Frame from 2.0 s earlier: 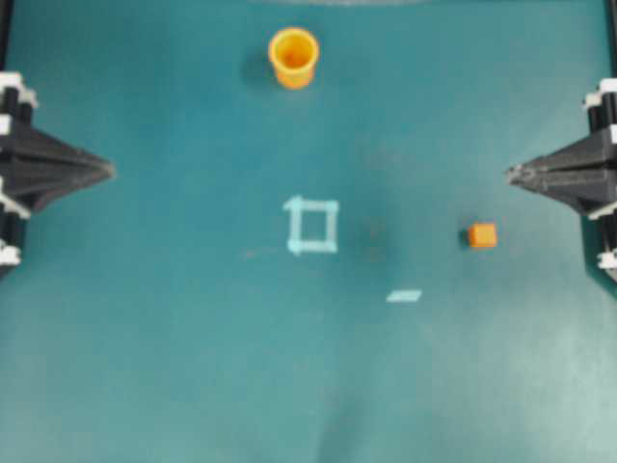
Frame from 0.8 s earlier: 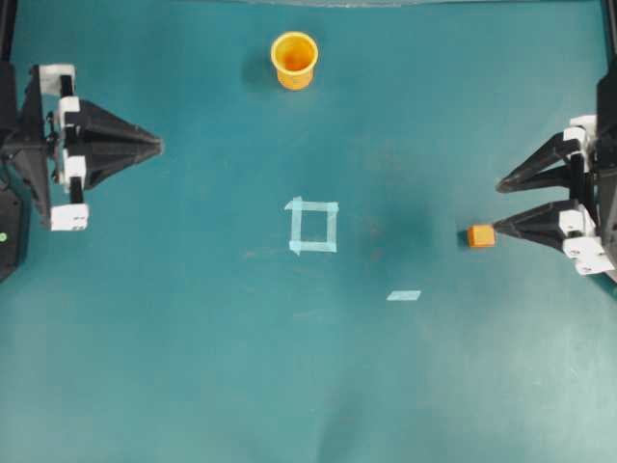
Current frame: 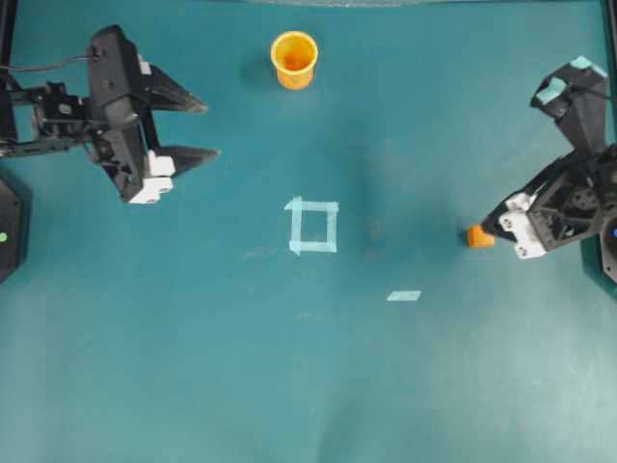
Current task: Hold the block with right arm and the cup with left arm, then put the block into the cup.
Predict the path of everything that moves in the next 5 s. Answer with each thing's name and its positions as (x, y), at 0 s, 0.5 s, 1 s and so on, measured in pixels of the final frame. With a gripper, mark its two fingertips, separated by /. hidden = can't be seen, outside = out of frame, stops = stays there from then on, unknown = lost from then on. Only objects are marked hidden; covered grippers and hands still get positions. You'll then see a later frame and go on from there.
orange cup: (294, 60) (294, 60) (301, 59) (308, 59) (309, 59) (295, 81) (259, 170) (245, 211) (239, 233) stops
robot's left gripper: (206, 103)/(219, 157) (222, 52)/(247, 106) (266, 53)/(292, 102) (295, 52)/(320, 98) (315, 36)/(342, 82) (303, 76)/(320, 113) (279, 164)/(284, 211) (255, 216)/(252, 265) stops
robot's right gripper: (479, 234)/(517, 204) (471, 232)/(524, 217) (459, 223)/(515, 215) (461, 219)/(518, 211) (463, 223)/(521, 213) (463, 220)/(522, 212) (466, 229)/(524, 225) (447, 236)/(504, 230) (448, 235)/(505, 230) (454, 221)/(513, 213) (458, 225)/(515, 217)

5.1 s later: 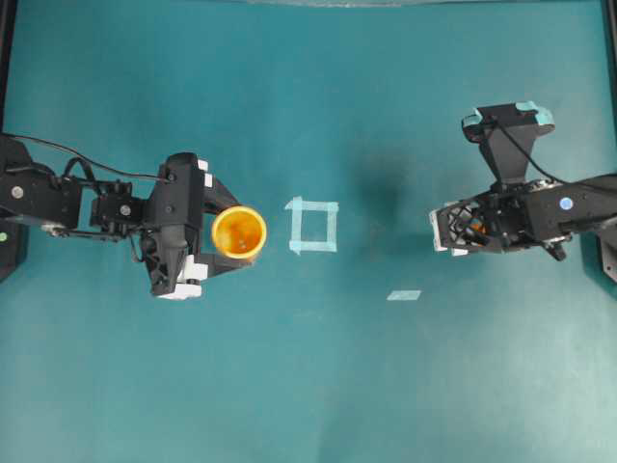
orange cup: (239, 233) (239, 233) (239, 233) (260, 217) (292, 195) (304, 195) stops
small orange block: (479, 233) (421, 217) (364, 201) (324, 183) (309, 173) (309, 173) (306, 186) (301, 202) stops
robot's left gripper: (254, 216)/(252, 265) (254, 217)/(251, 266) (254, 217)/(251, 266) (262, 213)/(259, 262) (316, 171)/(317, 221) (317, 178)/(318, 227) stops
robot's right gripper: (453, 227)/(511, 220) (462, 231)/(514, 227) (371, 225)/(403, 205) (307, 194)/(335, 161) (295, 192)/(324, 158) (295, 193)/(324, 158) (294, 199)/(321, 157) (291, 204)/(325, 152) stops

